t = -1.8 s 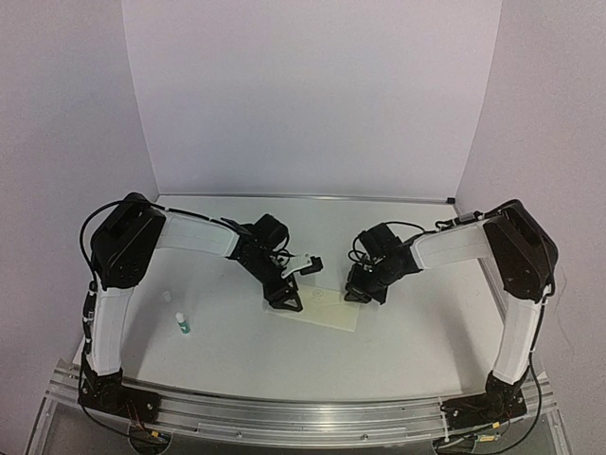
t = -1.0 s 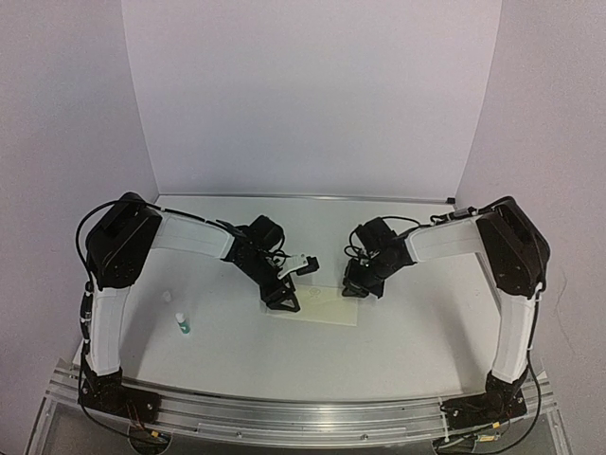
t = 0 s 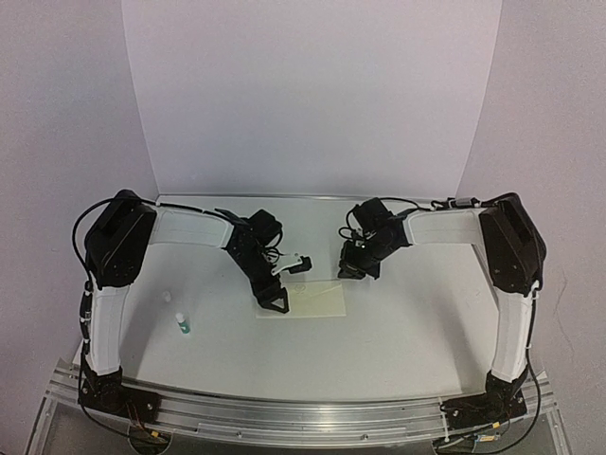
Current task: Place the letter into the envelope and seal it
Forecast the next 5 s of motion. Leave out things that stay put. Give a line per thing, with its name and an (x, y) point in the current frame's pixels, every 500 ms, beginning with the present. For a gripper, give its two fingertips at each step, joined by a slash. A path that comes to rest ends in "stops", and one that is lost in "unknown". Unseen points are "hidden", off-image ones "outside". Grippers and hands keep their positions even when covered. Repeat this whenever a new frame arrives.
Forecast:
green and white glue stick: (183, 323) (183, 323) (183, 323) (183, 323) (189, 311) (213, 248) (236, 184) (256, 134) (263, 142) stops
robot's left gripper: (279, 292)/(286, 311) (250, 212)/(261, 227) (168, 208)/(184, 212) (172, 214)/(186, 216) (173, 212)/(187, 215) (174, 213)/(187, 214) (176, 202)/(186, 205) (209, 159)/(215, 179) (249, 136)/(257, 170) (249, 145)/(253, 160) (250, 148)/(254, 162)
robot's right gripper: (340, 276)/(341, 276) (290, 255)/(317, 251) (192, 320)/(209, 295) (181, 332)/(197, 308) (178, 336)/(187, 318) (180, 329)/(183, 323) (184, 305)/(188, 301) (256, 113)/(262, 116) (255, 137)/(261, 141) stops

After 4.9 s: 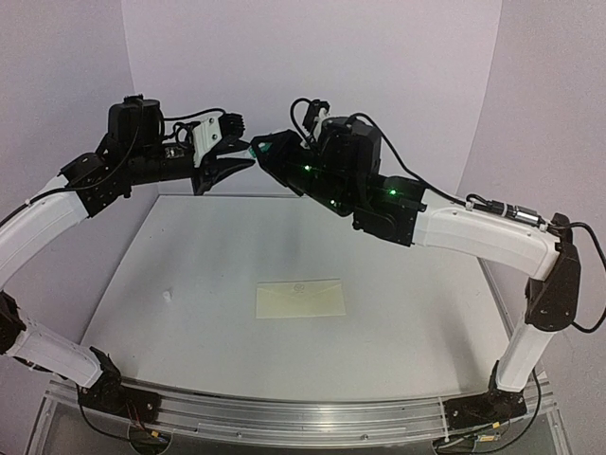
green and white glue stick: (264, 145) (263, 142) (257, 134) (250, 122) (264, 120) (278, 118) (279, 109) (274, 111) (271, 114) (270, 117) (258, 111)
robot's left gripper: (250, 147)/(253, 162) (250, 149)/(251, 154) (249, 143)/(250, 147) (242, 143)/(237, 145) (265, 140)/(246, 159) (255, 116)/(260, 143) (256, 122)/(260, 142) (257, 124)/(261, 141) (257, 124)/(261, 141) (258, 127)/(260, 135) (254, 131)/(253, 138)
robot's right gripper: (256, 142)/(261, 147) (256, 138)/(261, 143) (246, 128)/(252, 130) (234, 127)/(237, 121) (232, 125)/(237, 120) (269, 114)/(275, 117) (270, 104)/(276, 108) (264, 107)/(270, 111) (263, 113)/(269, 117) (261, 113)/(268, 117) (243, 115)/(249, 113)

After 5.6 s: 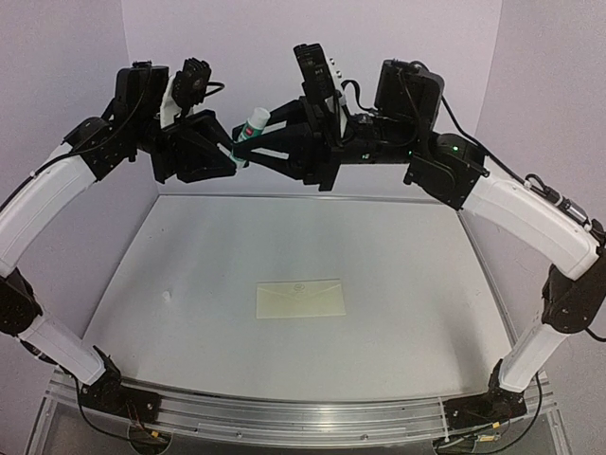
green and white glue stick: (249, 137) (271, 170) (257, 181) (258, 211) (270, 252) (283, 293) (282, 299) (282, 305) (272, 313) (262, 303) (279, 283)
small translucent glue cap: (167, 296) (167, 296) (167, 296) (167, 296) (167, 296) (167, 296) (169, 298) (179, 272) (209, 220) (232, 248) (228, 299)
robot's left gripper: (247, 160)/(239, 165) (266, 151)/(257, 176) (244, 200)/(238, 224) (231, 186)/(232, 209) (170, 263)/(176, 284) (165, 282)/(171, 299) (166, 295)/(169, 304) (168, 296)/(169, 299) (221, 203)/(220, 206) (233, 238)/(229, 243) (228, 293)/(225, 297)
robot's right gripper: (233, 147)/(232, 137) (249, 160)/(253, 153) (255, 188)/(262, 185) (236, 185)/(242, 183) (276, 231)/(282, 227) (281, 295)/(286, 290) (276, 301)/(280, 296) (274, 305)/(279, 300) (267, 325)/(270, 320) (254, 311)/(257, 309) (269, 290)/(273, 287)

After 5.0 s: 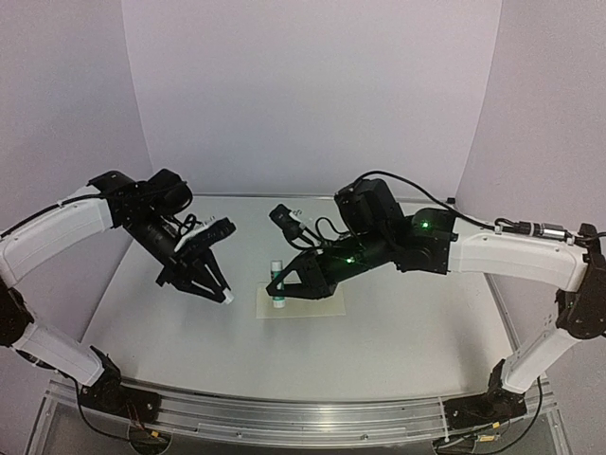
green and white glue stick: (277, 284) (301, 269) (314, 259) (320, 240) (296, 208) (275, 182) (274, 185) (217, 192) (180, 203) (177, 209) (183, 219)
small translucent glue cap: (227, 296) (246, 339) (256, 353) (259, 351) (259, 351) (259, 351) (259, 351) (259, 351) (259, 351) hidden hidden
robot's left gripper: (228, 293)/(225, 297) (244, 344)/(242, 348) (262, 346)/(258, 356) (286, 301)/(277, 332) (278, 209)/(283, 229) (280, 199)/(279, 211) (277, 204)/(277, 209) (223, 205)/(225, 208) (177, 219)/(181, 221) (181, 225)/(184, 228) (181, 226)/(185, 228)
robot's right gripper: (269, 290)/(273, 287) (297, 273)/(301, 270) (304, 264)/(310, 261) (313, 237)/(320, 236) (283, 168)/(289, 169) (263, 181)/(269, 181) (260, 183)/(267, 183) (258, 246)/(290, 236) (249, 340)/(277, 328) (251, 355)/(270, 345) (256, 351)/(263, 347)

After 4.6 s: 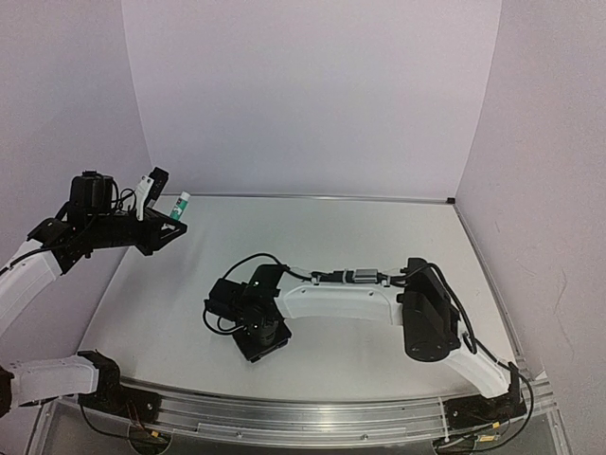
green and white glue stick: (177, 209) (185, 221) (192, 232) (209, 260) (214, 253) (217, 248) (218, 248) (219, 248) (220, 250) (223, 247) (228, 242)
small translucent glue cap: hidden hidden (276, 332) (257, 237) (247, 233) (240, 233) (236, 236) (235, 237) (235, 241) hidden hidden
robot's left gripper: (181, 225)/(184, 228) (181, 226)/(185, 228) (193, 246)/(195, 250) (207, 273)/(207, 278) (215, 262)/(214, 268) (216, 264)/(215, 270) (217, 264)/(216, 270) (217, 264)/(216, 270) (216, 266)/(216, 272) (214, 263)/(213, 268) (221, 257)/(220, 262)
robot's right gripper: (254, 355)/(269, 347) (256, 351)/(263, 347) (274, 324)/(278, 322) (259, 230)/(263, 231) (247, 228)/(251, 229) (239, 230)/(243, 231) (237, 231)/(241, 232) (236, 231)/(240, 232) (239, 236)/(243, 236) (235, 232)/(239, 232) (230, 225)/(234, 225)

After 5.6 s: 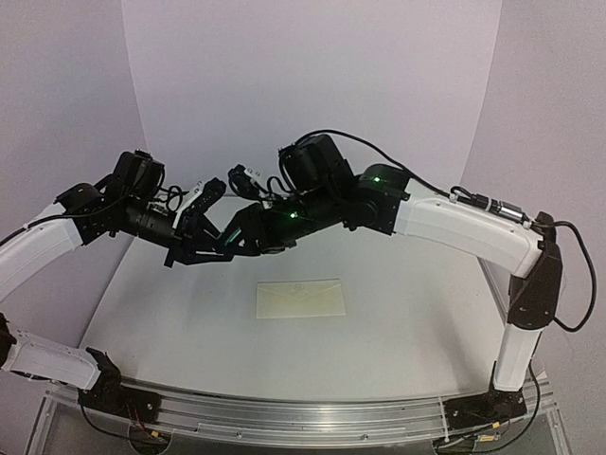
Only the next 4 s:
green and white glue stick: (234, 235) (236, 223) (237, 221) (238, 222) hidden hidden (362, 266) stops
robot's left gripper: (234, 249)/(233, 254) (237, 239)/(237, 245) (237, 240)/(237, 245) (235, 219)/(237, 256) (239, 265)/(241, 288) (247, 331)/(238, 348) (260, 326)/(252, 339) (261, 316)/(255, 330) (261, 316)/(255, 330)
robot's right gripper: (217, 248)/(231, 248) (221, 240)/(240, 240) (229, 215)/(235, 215) (279, 223)/(285, 223) (371, 251)/(377, 250) (364, 266)/(370, 265) (361, 265)/(366, 265) stops

